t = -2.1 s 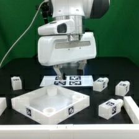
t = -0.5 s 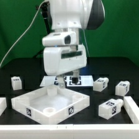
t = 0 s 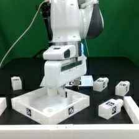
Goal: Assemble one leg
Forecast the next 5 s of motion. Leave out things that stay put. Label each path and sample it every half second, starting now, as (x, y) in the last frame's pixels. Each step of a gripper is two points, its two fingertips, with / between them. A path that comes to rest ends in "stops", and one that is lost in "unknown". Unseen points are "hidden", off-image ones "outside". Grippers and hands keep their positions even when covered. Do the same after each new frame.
white square tabletop: (50, 104) (50, 104) (55, 106) (54, 110) (56, 112) (62, 113) stops
gripper: (65, 97)/(75, 92) (67, 96)/(71, 94) (69, 95)/(69, 95) (62, 100)/(62, 99) (62, 100)/(62, 99) (64, 101)/(64, 100) (60, 97)/(64, 91) (83, 88)/(95, 83) (84, 97)/(95, 91) (82, 93)/(105, 89) (92, 92)/(119, 91)

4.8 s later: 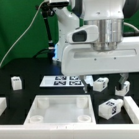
white table leg with tags: (111, 108) (111, 108) (111, 108) (111, 108) (111, 108) (111, 108) (111, 108) (111, 108) (111, 109) (107, 94) (105, 80)
gripper: (91, 93)/(117, 91) (90, 91)/(116, 92) (87, 92)/(107, 96) (87, 91)/(108, 95) (83, 91)/(103, 96) (95, 95)/(116, 102) (102, 97)/(124, 103) (104, 104)/(126, 111) (106, 107)/(119, 111) (103, 96)/(112, 98) (99, 76)/(109, 78)

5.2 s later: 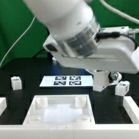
white square tabletop: (60, 113) (60, 113) (60, 113) (60, 113) (60, 113) (60, 113) (60, 113) (61, 113) (64, 112) stops
white table leg with tags: (106, 77) (105, 68) (112, 71) (107, 75) (88, 84) (85, 87) (84, 96) (85, 102) (87, 106) stops
gripper: (102, 77)/(112, 78) (97, 64)/(110, 64) (108, 69)/(121, 68) (99, 75)/(112, 74) (80, 83)/(93, 83) (79, 86)/(92, 85) (78, 94)/(90, 94) (78, 99)/(91, 99) (82, 104)/(95, 104) (75, 93)/(103, 92) (76, 90)/(105, 89)

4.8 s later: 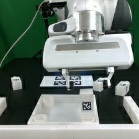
white table leg with tags: (87, 106) (87, 106) (87, 106) (87, 106) (88, 105) (88, 105) (89, 105) (89, 105) (89, 106) (89, 106) (91, 106)
gripper: (74, 90)/(104, 89) (74, 92)/(104, 90) (70, 95)/(99, 94) (80, 95)/(96, 94) (82, 95)/(94, 95) (86, 93)/(93, 96) (81, 92)/(98, 97) (75, 95)/(102, 96) (75, 98)/(103, 96) (80, 98)/(97, 97) (84, 98)/(96, 97)

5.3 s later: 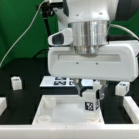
white table leg with tags: (91, 106) (91, 106) (91, 106) (91, 106) (91, 106) (91, 106) (92, 107) (93, 107) (94, 107) stops
gripper: (86, 97)/(97, 98) (88, 97)/(96, 99) (84, 96)/(105, 100) (82, 98)/(110, 98) (79, 99)/(107, 96) (81, 100)/(100, 96) (86, 99)/(98, 98) (88, 98)/(99, 99) (88, 97)/(100, 100) (82, 98)/(110, 99) (79, 99)/(108, 97)

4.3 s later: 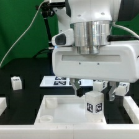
white square tabletop: (71, 113) (71, 113) (71, 113) (70, 113) (71, 113) (75, 113) (77, 113) stops
white table leg with tags: (94, 107) (94, 107) (94, 107) (94, 107) (95, 107) (99, 107) (101, 107) stops
gripper: (83, 97)/(107, 100) (81, 98)/(109, 98) (82, 102)/(106, 98) (89, 101)/(99, 99) (88, 100)/(100, 99) (93, 99)/(105, 100) (96, 98)/(109, 101) (89, 98)/(118, 100) (90, 100)/(117, 98) (92, 102)/(113, 96) (97, 101)/(107, 98)

